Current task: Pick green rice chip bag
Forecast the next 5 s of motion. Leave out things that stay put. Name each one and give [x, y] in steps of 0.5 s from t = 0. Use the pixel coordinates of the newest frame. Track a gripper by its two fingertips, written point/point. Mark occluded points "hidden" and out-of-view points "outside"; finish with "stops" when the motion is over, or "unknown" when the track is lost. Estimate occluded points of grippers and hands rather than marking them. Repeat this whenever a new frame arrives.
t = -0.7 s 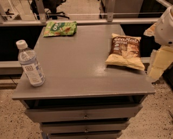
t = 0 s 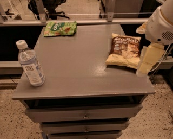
robot gripper: [140, 75]/[139, 70] [119, 59]/[118, 55] [97, 44]/[97, 40] [94, 43]/[95, 40] [83, 41]/[83, 38] [72, 39]/[72, 36] [66, 38]/[66, 35] [61, 38]/[61, 34] [59, 36]/[59, 32] [59, 34]/[58, 29] [62, 30]/[62, 26]

